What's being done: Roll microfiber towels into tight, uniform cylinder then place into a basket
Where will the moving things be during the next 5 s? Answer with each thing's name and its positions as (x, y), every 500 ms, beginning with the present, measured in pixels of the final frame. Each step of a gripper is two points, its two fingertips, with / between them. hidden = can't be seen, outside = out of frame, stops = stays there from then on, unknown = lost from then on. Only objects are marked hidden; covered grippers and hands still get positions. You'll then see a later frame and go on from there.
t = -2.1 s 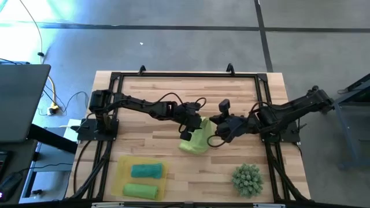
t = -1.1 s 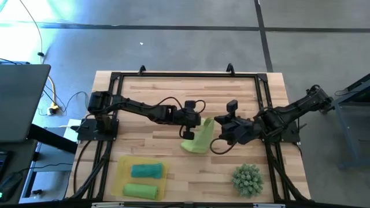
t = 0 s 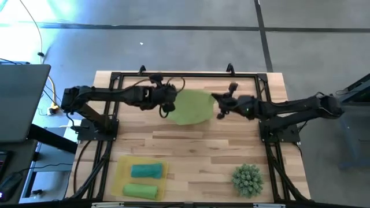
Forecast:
light green microfiber towel: (190, 107) (190, 112) (190, 118) (190, 122) (191, 123) (192, 127) (190, 126) (188, 124) (188, 122) stops
robot's left gripper: (170, 87)/(170, 87) (167, 73)/(167, 73) (174, 126)/(174, 126) (174, 134)/(174, 134) (174, 146)/(174, 146) (173, 153)/(173, 153) (171, 131)/(171, 131) (171, 120)/(171, 120) (170, 116)/(170, 116) (170, 109)/(170, 109) (173, 109)/(173, 109)
robot's right gripper: (212, 95)/(212, 95) (212, 72)/(212, 72) (211, 116)/(211, 116) (213, 123)/(213, 123) (212, 121)/(212, 121) (213, 128)/(213, 128) (211, 121)/(211, 121) (208, 116)/(208, 116) (208, 116)/(208, 116) (208, 112)/(208, 112) (208, 111)/(208, 111)

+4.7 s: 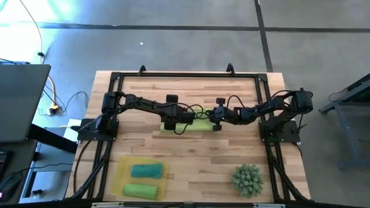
light green microfiber towel: (188, 121) (188, 121) (187, 121) (188, 120) (189, 118) (190, 118) (189, 118) (191, 118) (197, 120) stops
robot's left gripper: (171, 109)/(171, 109) (173, 108)/(173, 109) (173, 109)/(173, 109) (172, 108)/(172, 110) (171, 118)/(172, 122) (188, 131)/(189, 134) (176, 115)/(176, 119) (171, 121)/(171, 125) (188, 137)/(189, 140) (184, 136)/(184, 139) (179, 137)/(179, 140)
robot's right gripper: (208, 111)/(208, 111) (208, 111)/(208, 111) (209, 110)/(210, 105) (206, 123)/(207, 119) (211, 120)/(213, 116) (206, 104)/(208, 100) (204, 118)/(207, 115) (207, 114)/(210, 110) (204, 105)/(206, 101) (201, 120)/(203, 116) (201, 131)/(203, 127)

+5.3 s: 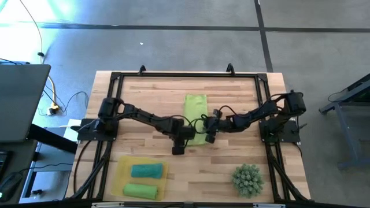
robot's left gripper: (182, 141)/(182, 145) (182, 141)/(181, 145) (184, 141)/(181, 146) (183, 141)/(181, 145) (183, 145)/(182, 148) (184, 148)/(184, 149) (183, 148)/(183, 150) (187, 153)/(187, 157) (189, 142)/(189, 146) (192, 140)/(192, 144) (191, 139)/(192, 142)
robot's right gripper: (203, 128)/(204, 123) (207, 136)/(207, 131) (211, 145)/(208, 140) (209, 147)/(206, 142) (207, 147)/(204, 141) (206, 145)/(206, 145) (206, 146)/(206, 146) (203, 137)/(203, 137) (206, 136)/(206, 136) stops

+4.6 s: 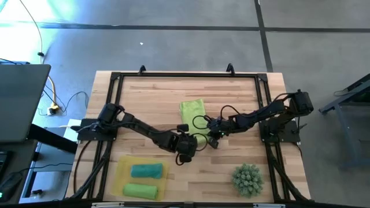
light green microfiber towel: (194, 122) (195, 122) (195, 122) (195, 122) (195, 122) (196, 126) (196, 130) (197, 129) (197, 127) stops
robot's left gripper: (192, 139)/(192, 143) (191, 139)/(192, 143) (191, 141)/(191, 145) (190, 141)/(191, 145) (191, 142)/(191, 146) (192, 146)/(192, 150) (189, 149)/(190, 153) (193, 149)/(193, 153) (193, 138)/(194, 144) (192, 141)/(193, 145) (193, 148)/(193, 148)
robot's right gripper: (207, 135)/(207, 135) (208, 135)/(208, 134) (213, 144)/(212, 139) (209, 144)/(206, 138) (209, 142)/(207, 135) (210, 140)/(209, 136) (210, 144)/(210, 144) (209, 141)/(209, 141) (209, 139)/(209, 139) (210, 140)/(210, 140) (211, 142)/(211, 142)

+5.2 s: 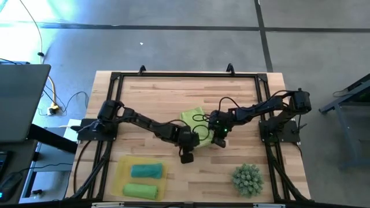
light green microfiber towel: (197, 128) (196, 132) (195, 131) (194, 131) (194, 131) (194, 131) (194, 131) (193, 131) (192, 131) (192, 131) (191, 134)
robot's left gripper: (193, 150)/(193, 150) (193, 153)/(193, 153) (190, 152)/(190, 152) (189, 153)/(189, 153) (189, 153)/(189, 153) (190, 154)/(190, 154) (190, 154)/(190, 154) (189, 153)/(189, 154) (193, 154)/(192, 158) (194, 146)/(194, 150) (188, 145)/(188, 146)
robot's right gripper: (212, 142)/(212, 142) (212, 146)/(212, 146) (212, 146)/(210, 141) (212, 147)/(210, 143) (212, 151)/(208, 144) (212, 148)/(209, 143) (211, 146)/(209, 143) (210, 146)/(210, 146) (211, 142)/(211, 142) stops

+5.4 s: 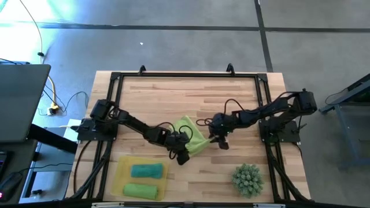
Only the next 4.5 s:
light green microfiber towel: (189, 137) (188, 137) (188, 137) (188, 137) (188, 139) (188, 140) (188, 134) (188, 129) stops
robot's left gripper: (187, 153)/(187, 153) (184, 152)/(184, 152) (184, 152)/(184, 152) (185, 154)/(185, 154) (185, 155)/(185, 156) (185, 158)/(185, 159) (186, 154)/(187, 159) (185, 142)/(185, 148) (184, 139)/(185, 145) (184, 146)/(184, 146)
robot's right gripper: (209, 142)/(209, 139) (210, 151)/(207, 148) (207, 150)/(202, 145) (205, 148)/(202, 142) (203, 145)/(202, 144) (204, 154)/(204, 153) (202, 150)/(202, 150) (199, 139)/(199, 139) stops

